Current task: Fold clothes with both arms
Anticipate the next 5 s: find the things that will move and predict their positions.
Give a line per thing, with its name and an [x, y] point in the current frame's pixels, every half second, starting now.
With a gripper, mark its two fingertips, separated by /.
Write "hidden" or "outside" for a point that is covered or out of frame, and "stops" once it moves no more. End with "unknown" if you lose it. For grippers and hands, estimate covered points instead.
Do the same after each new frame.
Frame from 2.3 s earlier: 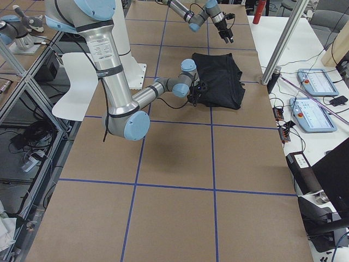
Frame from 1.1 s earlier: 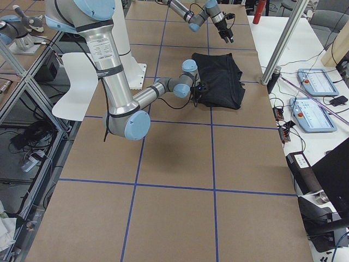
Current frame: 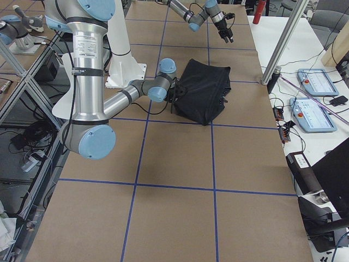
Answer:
black shirt: [202, 91] [185, 93] [183, 93] [183, 93] [183, 93] [183, 93] [183, 93] [185, 92] [192, 89] [199, 87] [206, 85]
robot's left gripper: [227, 43]/[232, 42] [226, 43]/[230, 43] [217, 46]/[221, 45] [196, 56]/[201, 57] [187, 63]/[191, 65] [187, 65]/[191, 66] [188, 66]/[189, 66] [198, 60]/[198, 61] [228, 60]/[228, 60] [238, 63]/[239, 63] [226, 52]/[230, 53]
robot's right gripper: [174, 99]/[174, 100] [142, 87]/[141, 87] [147, 82]/[138, 88] [167, 79]/[155, 86] [175, 80]/[163, 87] [176, 82]/[164, 89] [176, 82]/[165, 89] [177, 84]/[165, 90] [180, 83]/[168, 90] [183, 82]/[171, 89] [187, 81]/[175, 88]

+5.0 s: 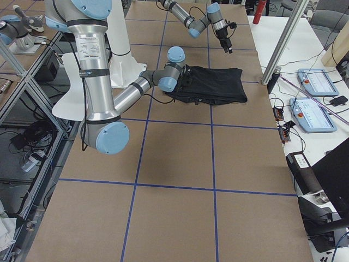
robot's left gripper: [227, 53]/[231, 54] [214, 43]/[217, 43] [211, 43]/[215, 43] [211, 44]/[214, 44] [210, 45]/[214, 44] [210, 45]/[214, 45] [210, 45]/[214, 45] [210, 45]/[214, 45] [197, 48]/[201, 46] [179, 56]/[184, 56] [175, 59]/[179, 59]
robot's right gripper: [187, 81]/[175, 88] [180, 80]/[170, 88] [169, 83]/[160, 91] [174, 85]/[167, 93] [176, 88]/[169, 95] [175, 90]/[168, 97] [173, 93]/[170, 96] [172, 93]/[171, 93] stops

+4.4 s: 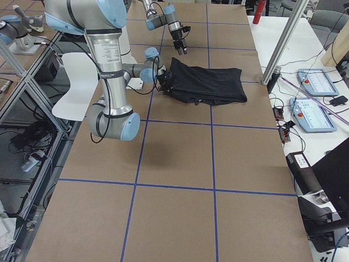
black shirt: [204, 84] [204, 84] [204, 84] [203, 83] [200, 82] [200, 81] [204, 82] [208, 83] [211, 84] stops
robot's left gripper: [181, 55]/[186, 54] [176, 59]/[180, 59] [174, 61]/[176, 61] [172, 60]/[172, 60] [168, 55]/[168, 55] [167, 47]/[167, 47] [190, 45]/[191, 45] [216, 53]/[216, 53] [231, 55]/[236, 56] [230, 51]/[236, 50] [223, 47]/[229, 46]
robot's right gripper: [171, 92]/[171, 93] [171, 92]/[171, 93] [171, 92]/[171, 93] [171, 91]/[171, 92] [168, 87]/[168, 88] [164, 77]/[164, 78] [184, 76]/[184, 76] [212, 83]/[211, 83] [238, 84]/[233, 88] [235, 76]/[226, 84] [226, 73]/[218, 82]

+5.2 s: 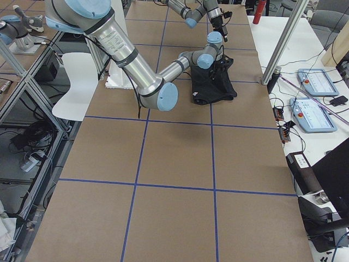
robot's left gripper: [221, 43]/[226, 42] [218, 37]/[222, 37] stops
robot's right gripper: [222, 72]/[214, 80] [213, 72]/[210, 75] [210, 73]/[210, 73] [217, 73]/[217, 73] [223, 77]/[223, 77] [234, 77]/[234, 77] [225, 67]/[225, 67] [213, 67]/[213, 67] [216, 73]/[216, 73] [222, 72]/[222, 72] [230, 71]/[230, 71]

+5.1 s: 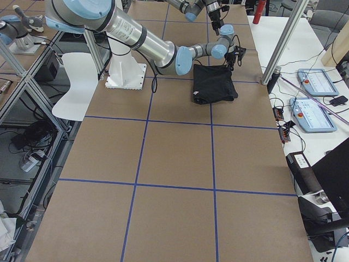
robot's left gripper: [218, 36]/[223, 35] [218, 34]/[222, 34] [216, 24]/[216, 26] [211, 8]/[208, 13] [202, 1]/[198, 6] outside/[194, 2] outside/[192, 1] stops
robot's right gripper: [232, 70]/[232, 70] [237, 68]/[237, 68] [235, 94]/[235, 94] [228, 135]/[228, 135] [198, 159]/[198, 166] [182, 163]/[181, 180] [183, 158]/[180, 176] stops

